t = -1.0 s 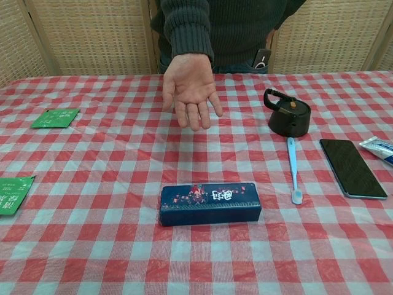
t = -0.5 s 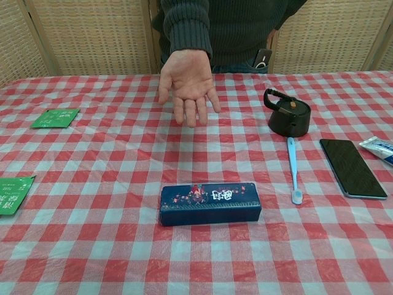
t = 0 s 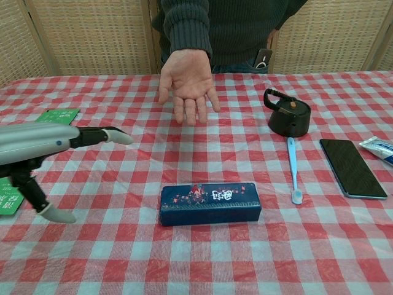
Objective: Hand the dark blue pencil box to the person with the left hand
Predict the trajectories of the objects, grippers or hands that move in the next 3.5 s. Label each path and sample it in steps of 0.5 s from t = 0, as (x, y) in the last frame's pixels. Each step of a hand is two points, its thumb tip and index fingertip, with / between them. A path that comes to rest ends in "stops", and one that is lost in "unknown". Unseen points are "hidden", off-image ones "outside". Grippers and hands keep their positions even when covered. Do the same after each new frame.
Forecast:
dark blue pencil box: (210, 204) (210, 204) (210, 204) (209, 186) (199, 130) (165, 73) (164, 82) (167, 87)
silver five-fingered robot hand (left): (75, 220)/(132, 141) (155, 219)/(195, 152) (195, 226)/(214, 186) (194, 203)/(210, 168) (181, 151)/(202, 107) (152, 94)/(166, 53) (151, 91)/(159, 50) (142, 58)/(147, 0)
human hand (right): (161, 103)/(179, 122) (161, 104)/(179, 123) (160, 103)/(176, 123) (158, 103)/(176, 122) (157, 103)/(174, 122) (148, 102)/(166, 119) (146, 105)/(158, 116) (146, 100)/(161, 112)

